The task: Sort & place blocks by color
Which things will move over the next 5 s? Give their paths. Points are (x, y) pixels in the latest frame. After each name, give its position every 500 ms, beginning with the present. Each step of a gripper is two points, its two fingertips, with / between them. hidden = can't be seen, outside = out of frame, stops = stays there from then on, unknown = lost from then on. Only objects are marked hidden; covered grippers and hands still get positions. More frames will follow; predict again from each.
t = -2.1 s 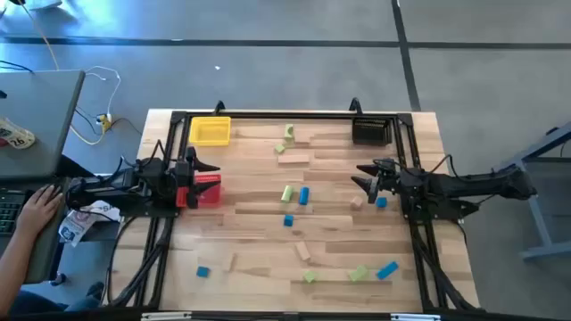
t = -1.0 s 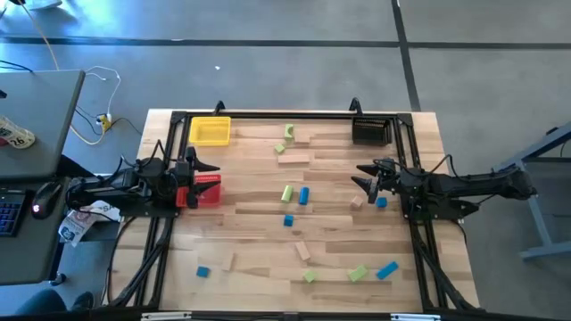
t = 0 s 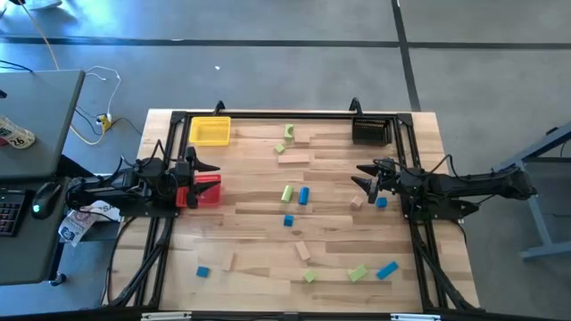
robot's right gripper: (351, 177)/(356, 167) (351, 177)/(356, 167) (351, 177)/(356, 167) (351, 177)/(356, 167) (351, 176)/(355, 167) (352, 169)/(356, 160) (357, 157)/(361, 147) (336, 153)/(343, 146) (309, 172)/(318, 166) (304, 188)/(317, 182) (299, 195)/(312, 191)

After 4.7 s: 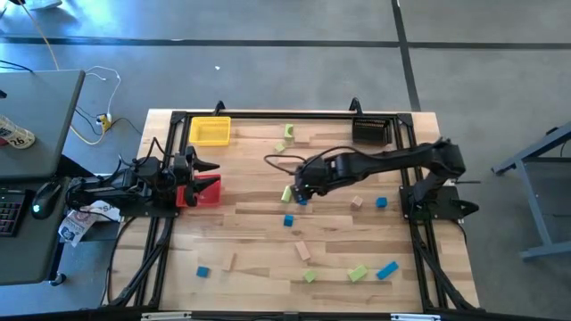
blue cylinder block: (304, 195) (304, 195) (304, 195) (304, 195) hidden hidden hidden hidden (368, 128) stops
robot's right gripper: (302, 192)/(316, 187) (298, 195)/(312, 192) (298, 191)/(311, 190) (298, 195)/(310, 194) (305, 195)/(310, 193) (312, 185)/(317, 182) (338, 151)/(344, 149) (358, 127)/(364, 125) (362, 126)/(367, 124) (364, 131)/(369, 128) (367, 133)/(372, 130)

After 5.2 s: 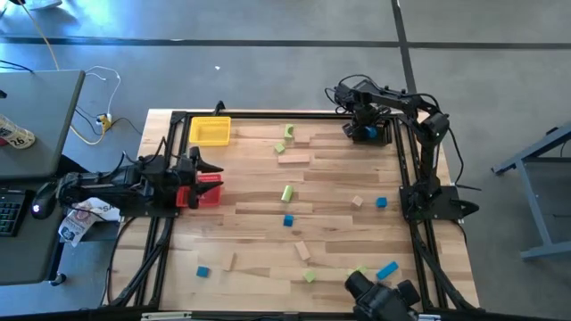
robot's left gripper: (224, 171)/(224, 182) (229, 169)/(230, 180) (229, 193)/(228, 204) (221, 223)/(225, 232) (220, 236)/(226, 243) (220, 242)/(228, 248) (224, 246)/(232, 251) (227, 250)/(235, 256) (226, 254)/(233, 259) (229, 253)/(232, 258) (235, 227)/(237, 233)
robot's right gripper: (366, 132)/(374, 128) (365, 133)/(375, 127) (352, 135)/(362, 127) (344, 144)/(354, 136) (341, 146)/(351, 138) (341, 145)/(350, 136) (339, 144)/(349, 136) (338, 144)/(348, 136) (338, 144)/(348, 136) (332, 165)/(341, 156) (318, 182)/(326, 172)

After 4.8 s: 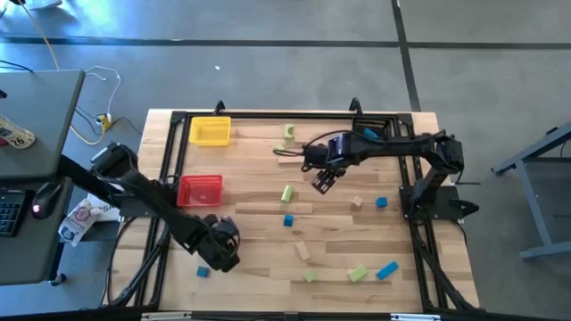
robot's left gripper: (233, 241)/(236, 246) (226, 203)/(229, 208) (204, 183)/(208, 188) (203, 184)/(206, 190) (205, 185)/(207, 191) (206, 187)/(208, 194) (205, 189)/(207, 196) (204, 189)/(206, 196) (206, 189)/(208, 196) (209, 188)/(211, 195) (211, 187)/(212, 194)
robot's right gripper: (326, 178)/(334, 169) (306, 180)/(313, 170) (287, 176)/(288, 163) (290, 186)/(286, 173) (289, 195)/(283, 184) (288, 200)/(281, 190) stops

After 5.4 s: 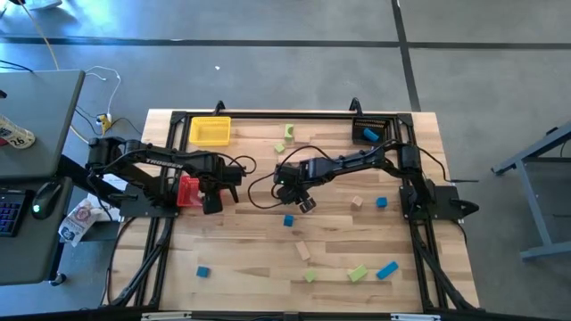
green cylinder block: hidden hidden hidden hidden (251, 175) (250, 174) (250, 174) (242, 150) (227, 119) hidden hidden
robot's left gripper: (210, 188)/(211, 198) (210, 186)/(212, 197) (211, 185)/(212, 196) (232, 177)/(233, 188) (249, 171)/(250, 182) (256, 169)/(256, 179) (255, 170)/(255, 176) (238, 143)/(240, 149) (216, 119)/(220, 123) (212, 121)/(216, 125) (212, 125)/(217, 129)
robot's right gripper: (291, 197)/(286, 189) (291, 196)/(289, 191) (286, 195)/(285, 190) (269, 189)/(268, 183) (259, 181)/(259, 175) (259, 179)/(259, 173) (260, 180)/(260, 172) (272, 178)/(271, 165) (272, 180)/(273, 167) (273, 180)/(273, 168) (279, 181)/(279, 169)

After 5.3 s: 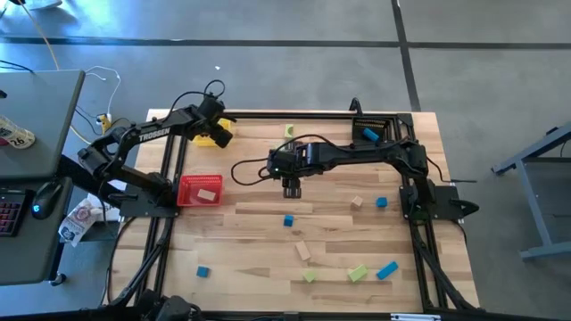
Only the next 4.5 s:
robot's left gripper: (211, 125)/(217, 130) (213, 122)/(220, 128) (231, 126)/(236, 133) (233, 140)/(237, 149) (234, 141)/(238, 150) (234, 141)/(238, 150) (234, 141)/(238, 150) (233, 143)/(239, 149) (237, 151)/(242, 157) (239, 154)/(243, 160)
robot's right gripper: (285, 178)/(285, 165) (286, 173)/(287, 161) (290, 162)/(292, 150) (296, 162)/(297, 151) (299, 163)/(300, 152) (301, 165)/(303, 155) (302, 166)/(303, 162) (297, 175)/(298, 170) (277, 173)/(277, 167) (262, 165)/(263, 159)

